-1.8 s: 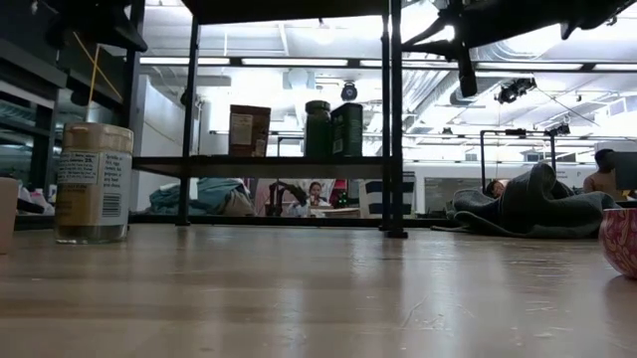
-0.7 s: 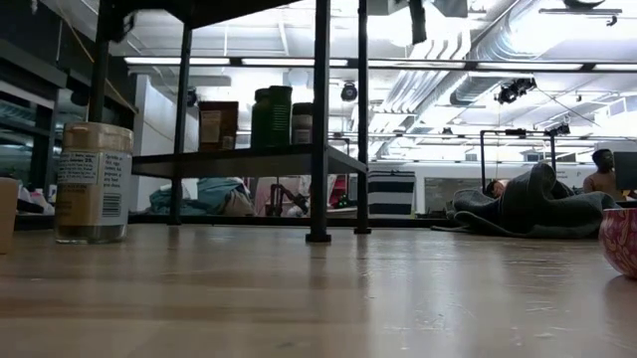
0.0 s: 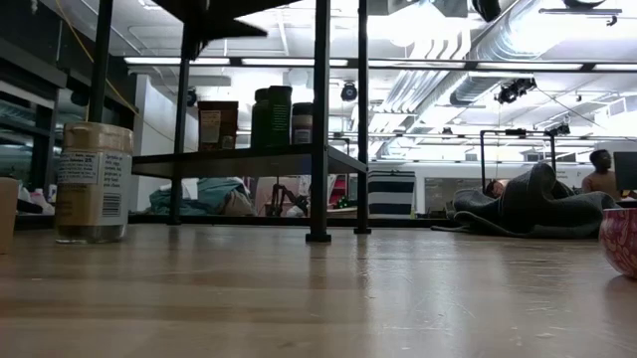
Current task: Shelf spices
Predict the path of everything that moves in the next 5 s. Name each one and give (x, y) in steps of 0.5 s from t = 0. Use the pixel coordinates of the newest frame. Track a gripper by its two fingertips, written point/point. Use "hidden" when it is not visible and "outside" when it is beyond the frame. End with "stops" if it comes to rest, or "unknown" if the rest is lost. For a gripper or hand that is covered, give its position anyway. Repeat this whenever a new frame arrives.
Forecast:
green black pepper tin: (272, 118) (272, 118) (272, 118) (267, 113) (243, 86) (220, 59) (161, 37) (66, 78) (66, 129) (72, 167) (69, 190)
tan spice jar: (95, 183) (95, 183) (95, 183) (95, 183) (95, 183) (95, 183) (95, 183) (95, 183) (104, 183) (115, 183) (122, 183)
robot's left gripper: (267, 34)/outside (275, 57)/(301, 30) (261, 91)/(296, 76) (266, 101)/(302, 82) (272, 129)/(307, 115) (261, 85)/(273, 79) (167, 33)/(174, 26) (77, 72)/(87, 67) (55, 118)/(72, 116) (86, 150)/(106, 147) (77, 154)/(110, 150)
robot's right gripper: outside (414, 7)/(414, 7) (417, 11)/(417, 11) (418, 13)/(418, 13) (418, 14)/(418, 14) (419, 15)/(419, 15) (420, 17)/(420, 17) (418, 22)/(418, 22) (417, 26)/(417, 26) stops

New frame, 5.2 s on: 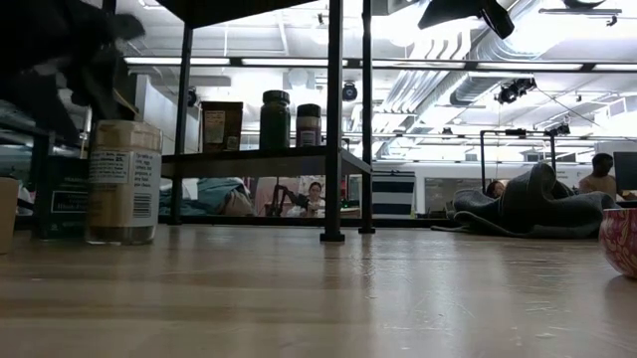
green oregano jar: (275, 121) (275, 121) (275, 121) (275, 121) (275, 121) (275, 121) (281, 118) (284, 116) (282, 114) (260, 131) (232, 154)
robot's left gripper: (81, 140)/(117, 131) (171, 77)/(195, 55) (254, 61)/(270, 39) (256, 72)/(272, 55) (263, 82)/(283, 79) (274, 109)/(293, 107) (283, 120)/(292, 111) (289, 114)/(299, 105) (284, 115)/(290, 113) (224, 65)/(222, 49) (234, 136)/(234, 128)
robot's right gripper: (417, 28)/(417, 28) (421, 34)/(421, 34) (423, 36)/(423, 36) (425, 37)/(425, 37) (425, 38)/(425, 38) stops

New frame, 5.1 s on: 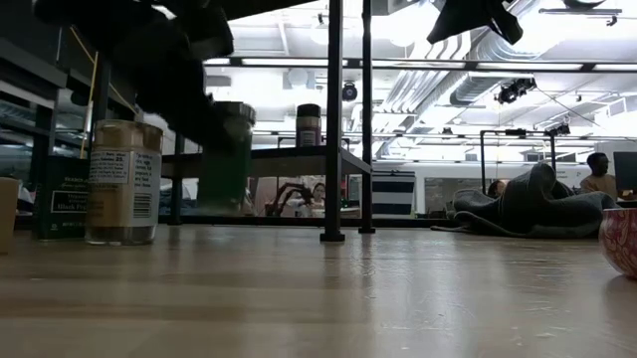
black metal shelf rack: (233, 120) (233, 120) (233, 120) (235, 120) (246, 118) stops
green oregano jar: (227, 158) (231, 187) stops
brown spice pouch: hidden (222, 127) (222, 127) (225, 128) (239, 133) (239, 133) (239, 133) (239, 133) hidden hidden hidden
purple-label garlic powder bottle: (309, 126) (309, 126) (309, 126) (311, 128) (320, 136) stops
robot's left gripper: (235, 154)/(234, 149) (244, 141)/(243, 130) (211, 73)/(224, 68) (222, 80)/(230, 87) (227, 103)/(233, 112) (222, 94)/(239, 91) (212, 107)/(241, 88) (231, 104)/(259, 93) (235, 113)/(261, 106) (252, 116)/(267, 111) (269, 115)/(271, 115)
robot's right gripper: (427, 42)/(427, 42) (428, 42)/(428, 42) (428, 42)/(428, 42) (427, 44)/(427, 44) (427, 44)/(427, 44) (430, 48)/(430, 48) (436, 53)/(436, 53) stops

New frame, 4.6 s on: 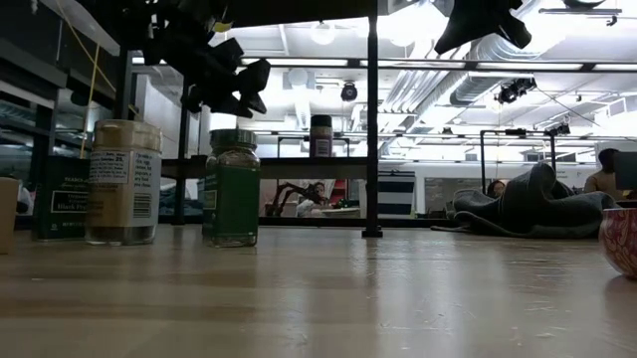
brown spice pouch: hidden hidden hidden hidden hidden (269, 212) (275, 227) stops
robot's left gripper: (253, 115)/(265, 111) (262, 128)/(264, 128) (261, 138)/(261, 138) (255, 155)/(255, 155) (254, 160)/(254, 160) (249, 103)/(249, 103) (265, 60)/(265, 60) (272, 7)/(272, 6) outside outside outside
robot's right gripper: (436, 53)/(436, 53) (436, 53)/(436, 53) (435, 53)/(435, 53) (436, 53)/(436, 53) (435, 53)/(435, 53) (435, 53)/(435, 53) (434, 51)/(434, 51) (396, 80)/(396, 80) (363, 122)/(363, 122) (328, 125)/(328, 125) (325, 140)/(325, 140)

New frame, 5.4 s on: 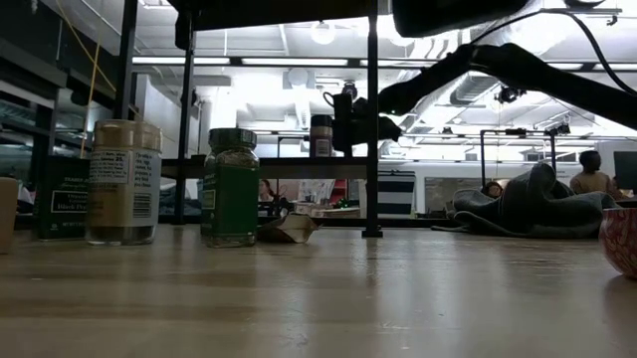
black metal shelf rack: (246, 118) (246, 118) (243, 119) (239, 119) (233, 120) (227, 121) stops
green oregano jar: (231, 187) (231, 187) (231, 187) (229, 187) (220, 186) (211, 186) stops
brown spice pouch: (279, 228) (279, 228) (279, 228) (276, 227) (262, 224) (248, 221) (242, 220) stops
purple-label garlic powder bottle: (320, 136) (314, 132) (306, 128) (297, 124) (284, 118) (271, 113) (266, 110) stops
robot's left gripper: outside (248, 0)/outside (248, 1)/(248, 0) (247, 8)/(247, 7) (246, 18)/(246, 17) (243, 25)/(244, 24) (250, 58)/(256, 41) (252, 51)/(262, 27) (253, 78)/(266, 65) (263, 84)/(277, 68) (272, 124)/(288, 113)
robot's right gripper: (312, 138)/(312, 138) (316, 139)/(316, 139) (313, 129)/(313, 129) (307, 123)/(307, 123) (294, 112)/(294, 112) (306, 108)/(306, 108) (343, 81)/(343, 81) (360, 31)/(360, 31) (382, 17)/(382, 17) stops

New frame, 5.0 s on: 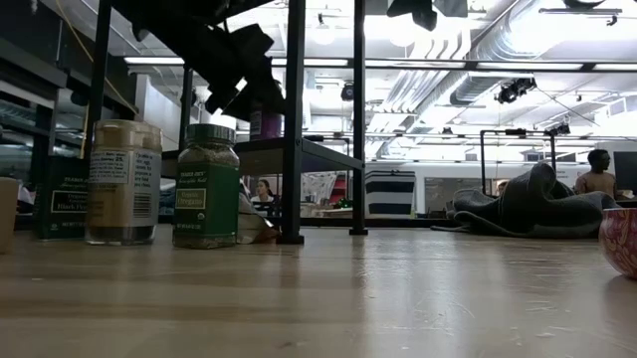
black metal shelf rack: (225, 121) (225, 121) (225, 121) (225, 121) (225, 121) (225, 121) (225, 121) (225, 121) (231, 121) (244, 119) (249, 118)
purple-label garlic powder bottle: (266, 110) (255, 64) (157, 4) (113, 63) (116, 99) (154, 159) (227, 226) stops
robot's left gripper: (272, 124)/(288, 113) (264, 67)/(273, 52) outside (160, 84)/(127, 75) (168, 87)/(134, 61) (183, 122)/(156, 84) (194, 90)/(161, 47) (203, 12)/outside outside outside outside
robot's right gripper: (387, 15)/(387, 15) (392, 18)/(392, 18) (385, 1)/(385, 1) outside outside outside outside (345, 14)/(345, 14) (355, 38)/(355, 38) (380, 57)/(380, 57) (437, 55)/(437, 55)

